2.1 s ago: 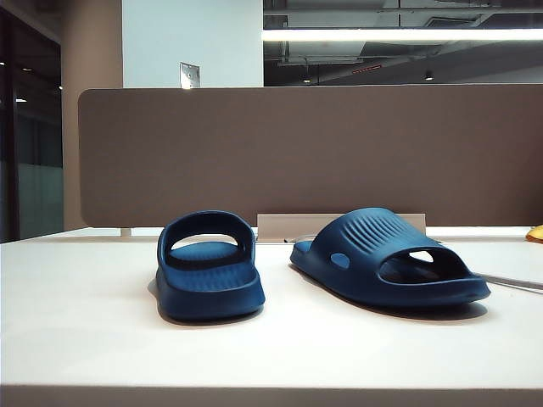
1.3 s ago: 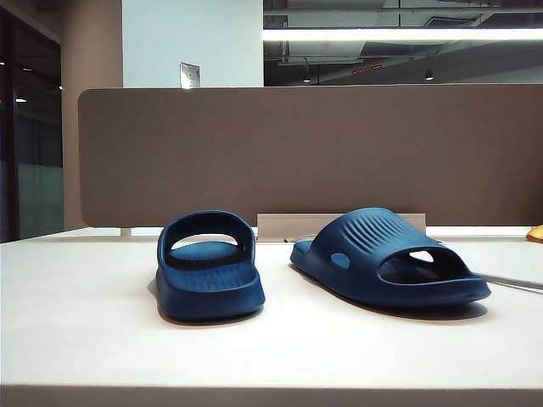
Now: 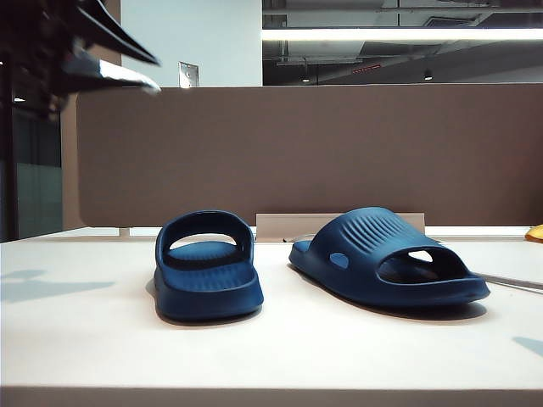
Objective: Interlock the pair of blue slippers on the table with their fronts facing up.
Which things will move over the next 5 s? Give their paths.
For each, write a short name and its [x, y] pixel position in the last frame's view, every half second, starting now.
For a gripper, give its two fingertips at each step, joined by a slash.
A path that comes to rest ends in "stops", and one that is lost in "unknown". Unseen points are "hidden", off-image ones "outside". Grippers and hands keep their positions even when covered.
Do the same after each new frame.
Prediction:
blue slipper: [210, 265] [210, 265] [210, 265] [210, 266] [211, 266] [211, 266] [211, 266] [214, 267] [233, 273] [245, 274] [254, 275]
robot's left gripper: [148, 87]/[154, 67] [156, 180]/[174, 159] [167, 219]/[185, 199] [170, 224]/[188, 205] [179, 235]/[195, 215] [178, 228]/[195, 211] [180, 233]/[196, 216] [181, 238]/[196, 221] [177, 246]/[188, 231] [178, 244]/[179, 242] [175, 245]/[180, 237]

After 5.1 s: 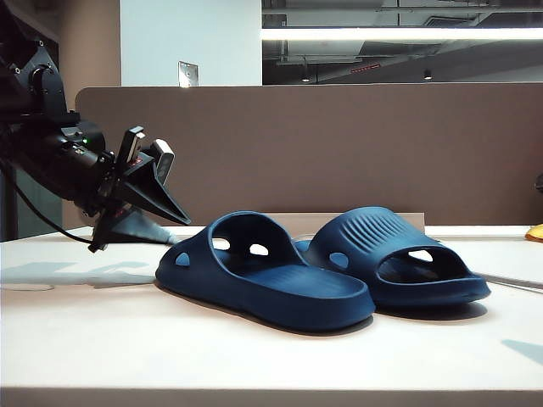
blue slipper: [256, 275] [256, 275] [256, 275] [256, 275] [256, 275] [259, 270] [263, 263] [251, 228] [221, 194] [192, 196] [187, 201]
robot's left gripper: [175, 243]/[184, 224] [175, 238]/[183, 221] [181, 248]/[187, 229] [186, 241]/[190, 222] [189, 252]/[194, 232] [192, 243]/[192, 240] [198, 225]/[198, 222] [198, 173]/[198, 170] [175, 107]/[176, 105] [147, 118]/[148, 115] [147, 121]/[148, 119]
robot's right gripper: outside outside outside outside outside outside outside outside outside outside [541, 102]/outside

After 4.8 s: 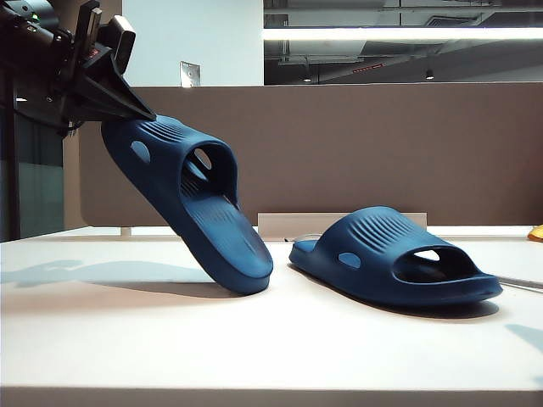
blue slipper: [187, 201] [188, 201] [188, 200] [190, 195] [193, 185] [190, 173] [191, 163] [193, 159] [173, 163] [145, 169] [155, 162]
blue slipper: [390, 260] [390, 260] [390, 260] [390, 260] [390, 260] [390, 260] [388, 260] [382, 254] [382, 228] [382, 190] [347, 130]
robot's left gripper: [147, 121]/[148, 119] [148, 121]/[149, 118] [149, 120]/[150, 117] [151, 116]/[152, 113] [155, 107]/[156, 104] [147, 100]/[148, 98] [142, 93]/[142, 90] [143, 90]/[143, 87] [143, 88]/[143, 85] [100, 103]/[101, 100] [101, 103]/[102, 100]
robot's right gripper: outside [488, 108]/[491, 110] [399, 180]/[411, 197] [412, 201]/[429, 222] [424, 218]/[445, 242] [414, 242]/[434, 266] [405, 245]/[422, 268] [399, 228]/[412, 248] [395, 218]/[396, 220] [410, 154]/[411, 156] [391, 89]/[392, 91]

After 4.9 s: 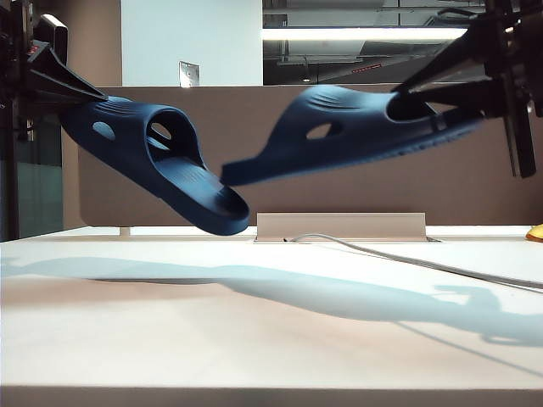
blue slipper: [153, 163] [169, 155] [215, 159] [224, 151] [224, 153] [225, 159] [223, 165] [227, 164] [224, 160] [212, 157] [206, 160]
blue slipper: [350, 135] [331, 100] [329, 98] [329, 99] [324, 110] [313, 122] [302, 137] [304, 143] [299, 142] [286, 138] [279, 141]
robot's left gripper: [102, 102]/[102, 99] [109, 107]/[109, 104] [150, 105]/[149, 102] [161, 99]/[160, 95] [160, 97]/[160, 93] [169, 97]/[169, 93] [171, 99]/[170, 95] [174, 97]/[173, 94] [168, 97]/[167, 94] [150, 99]/[149, 95] [147, 104]/[147, 100]
robot's right gripper: [394, 95]/[394, 98] [385, 59]/[385, 61] [381, 56]/[381, 59] [378, 66]/[379, 68] [376, 77]/[376, 79] [361, 95]/[362, 97] [334, 131]/[335, 133] [328, 107]/[335, 139] [324, 93]/[335, 145] [334, 81]/[346, 144] [365, 74]/[373, 137]

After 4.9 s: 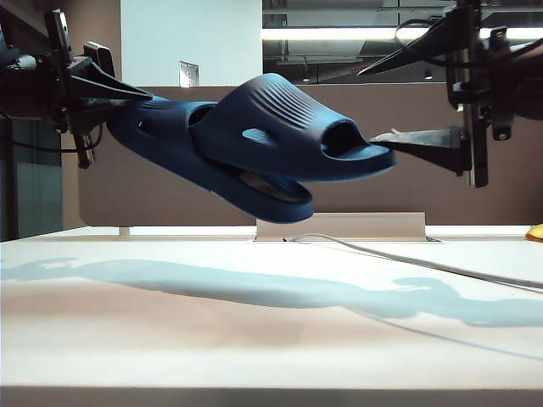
blue slipper: [207, 156] [197, 189] [195, 205] [199, 219] [202, 229] [205, 238] [211, 246] [212, 253] [212, 259] stops
blue slipper: [280, 135] [270, 178] [267, 201] [272, 208] [274, 208] [276, 208] [279, 209] [278, 213] [274, 216] stops
robot's left gripper: [148, 101]/[147, 97] [146, 125]/[146, 122] [145, 141]/[146, 138] [148, 162]/[149, 160] [149, 176]/[149, 173] [144, 192]/[145, 189] [147, 214]/[148, 211] [144, 226]/[146, 223] [135, 238]/[150, 221] [127, 221]/[146, 193] [92, 73]/[107, 44]
robot's right gripper: [361, 78]/[370, 141] outside/[394, 12] outside stops

